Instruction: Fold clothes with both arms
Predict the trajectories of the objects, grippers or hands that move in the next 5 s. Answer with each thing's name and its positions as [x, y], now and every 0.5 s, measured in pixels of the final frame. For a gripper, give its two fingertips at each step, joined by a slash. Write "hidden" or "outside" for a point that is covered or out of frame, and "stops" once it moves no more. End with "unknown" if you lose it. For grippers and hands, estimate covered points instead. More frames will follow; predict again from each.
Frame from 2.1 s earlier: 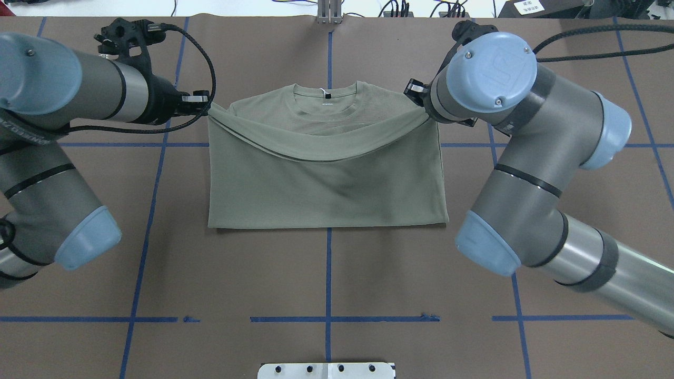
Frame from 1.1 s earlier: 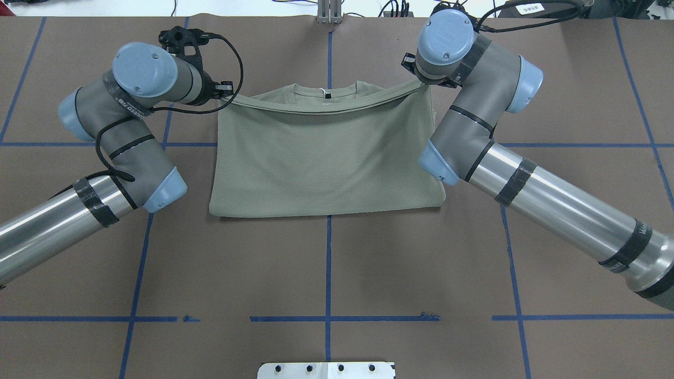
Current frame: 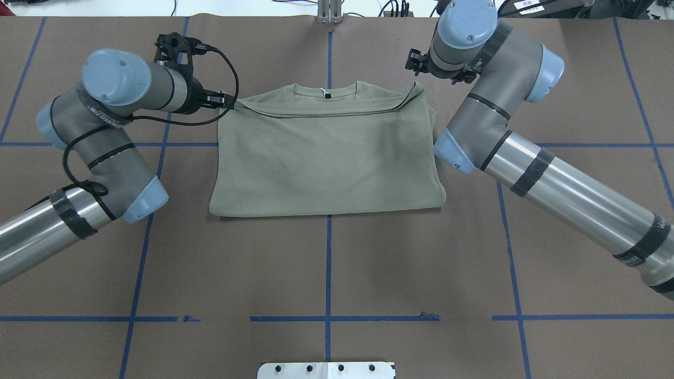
olive green T-shirt: [327, 154] [327, 154] [327, 154] [327, 154] [327, 154] [327, 153] [309, 148] [291, 143] [273, 133] [265, 121] [262, 120]
robot's left gripper: [205, 101]/[229, 104] [180, 158]/[214, 159] [202, 206]/[226, 202] [206, 209]/[227, 204] [214, 208]/[227, 204] [218, 207]/[223, 205] [207, 199]/[208, 199] [160, 142]/[161, 142] [160, 75]/[161, 75] [163, 45]/[166, 46] [141, 46]/[171, 54]
robot's right gripper: [418, 74]/[450, 82] [423, 74]/[461, 82] [424, 76]/[462, 84] [424, 76]/[462, 84] [424, 77]/[462, 85] [424, 77]/[462, 85] [424, 77]/[462, 85] [423, 76]/[461, 84] [420, 76]/[458, 84] [410, 80]/[448, 89] [365, 73]/[400, 88]

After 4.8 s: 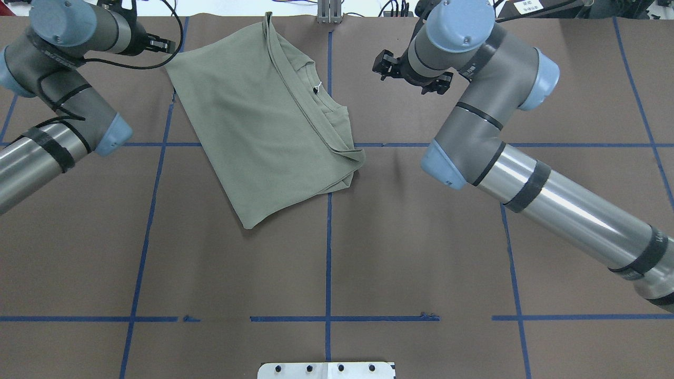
olive green T-shirt: [262, 120] [262, 120] [262, 120] [262, 120] [262, 120] [262, 120] [277, 127] [314, 151] [324, 160] [329, 164] [329, 164]
robot's left gripper: [151, 42]/[170, 48] [133, 50]/[168, 59] [135, 54]/[170, 61] stops
robot's right gripper: [384, 78]/[421, 91] [340, 75]/[370, 90] [326, 97]/[351, 108] [329, 105]/[352, 114] [333, 110]/[349, 116] [336, 111]/[337, 111] [358, 134]/[359, 134] [390, 179]/[391, 179] [398, 199]/[405, 201] [377, 189]/[411, 192] [360, 221]/[400, 217]

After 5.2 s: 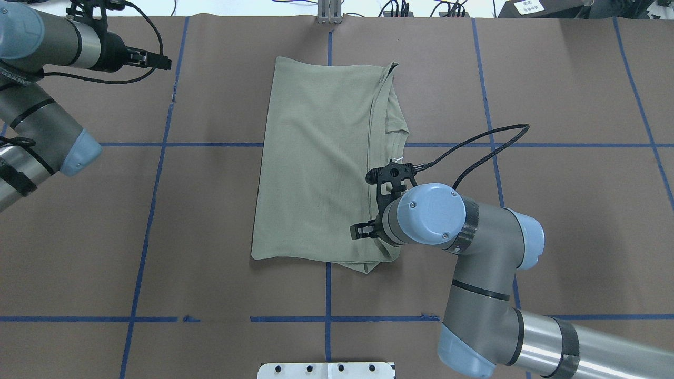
robot's left gripper: [135, 58]/[169, 65] [134, 59]/[168, 66] [134, 59]/[168, 66] [134, 59]/[168, 66] [135, 60]/[169, 67] [139, 61]/[173, 68] [178, 110]/[210, 108] [223, 200]/[254, 188] [248, 245]/[273, 232] [248, 253]/[274, 240] [255, 255]/[280, 243]
robot's right gripper: [361, 232]/[400, 225] [367, 247]/[393, 240] [378, 240]/[387, 237] [398, 232]/[399, 232] [408, 249]/[410, 249] [389, 249]/[408, 252] [365, 226]/[403, 238] [374, 209]/[407, 229] [376, 203]/[408, 225] stops

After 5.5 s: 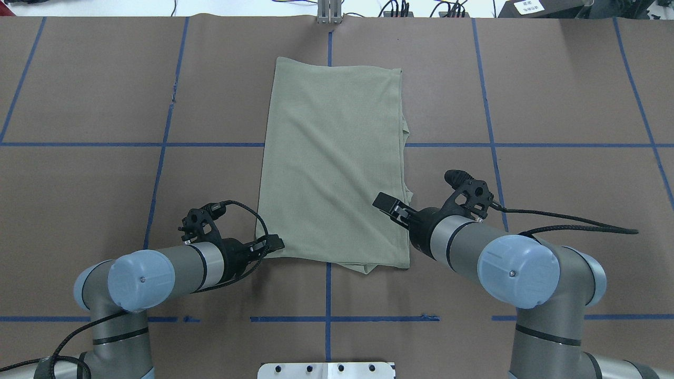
olive green T-shirt: [334, 164] [334, 164] [334, 164] [334, 164] [334, 164] [335, 164] [327, 184] [318, 199] [315, 201] [313, 196] [313, 191]
robot's left gripper: [261, 253]/[283, 242] [273, 246]/[275, 245] [274, 245]/[276, 244] [275, 244]/[277, 243] [275, 244]/[277, 243] [276, 243]/[278, 242] [276, 250]/[279, 249] [260, 265]/[263, 264] [264, 225]/[267, 224] [251, 173]/[253, 173] [250, 151]/[253, 150]
robot's right gripper: [377, 202]/[409, 224] [380, 205]/[411, 227] [376, 231]/[407, 254] [363, 241]/[394, 264] [361, 240]/[384, 259] [369, 247]/[372, 249] [373, 243]/[375, 245] [382, 257]/[384, 259] [363, 212]/[366, 214] [350, 169]/[352, 171] [349, 147]/[351, 148]

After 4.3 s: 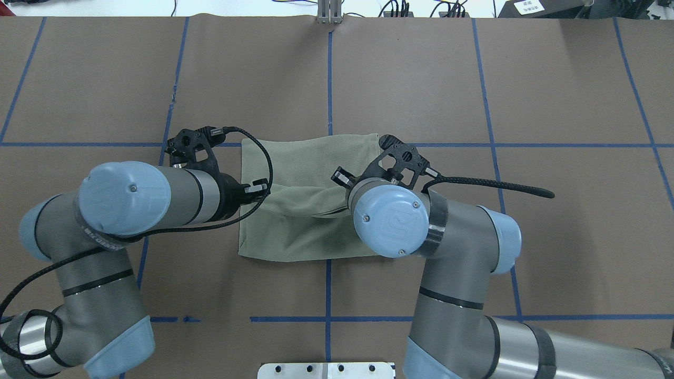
olive green T-shirt: [314, 199] [313, 193] [313, 189] [313, 186] stops
robot's left gripper: [257, 195]/[260, 194] [251, 159]/[254, 158] [248, 148]/[252, 148] [224, 128]/[253, 127] [199, 109]/[237, 112] stops
robot's right gripper: [357, 187]/[359, 188] [347, 155]/[349, 157] [348, 142]/[351, 143] [332, 124]/[363, 139] [311, 159]/[349, 168] [312, 170]/[350, 169] [313, 162]/[350, 160] [337, 128]/[373, 127] [324, 94]/[361, 96] [318, 119]/[354, 129] [334, 139]/[355, 147]

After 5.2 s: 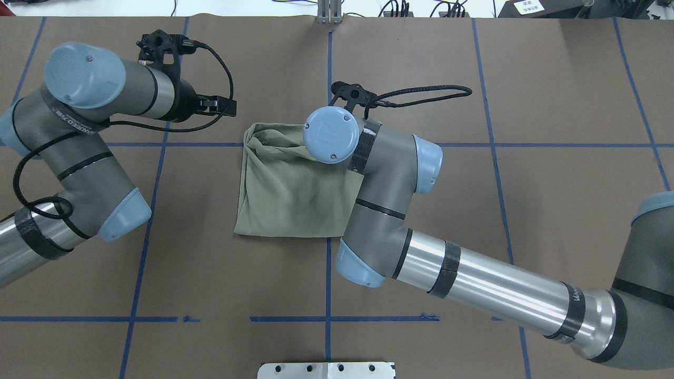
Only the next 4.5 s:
robot's left gripper: [195, 109]/[233, 111] [195, 109]/[234, 111] [195, 109]/[234, 111] [196, 109]/[234, 111] [196, 110]/[235, 112] [206, 124]/[244, 123] [236, 141]/[267, 130] [251, 139]/[275, 128] [258, 134]/[266, 130] [251, 127]/[252, 127]
robot's right gripper: [334, 142]/[353, 149] [334, 146]/[351, 151] [341, 147]/[342, 147] [356, 131]/[357, 131] [360, 123]/[362, 123] [337, 94]/[368, 105] [348, 81]/[385, 93] [353, 84]/[390, 95] stops

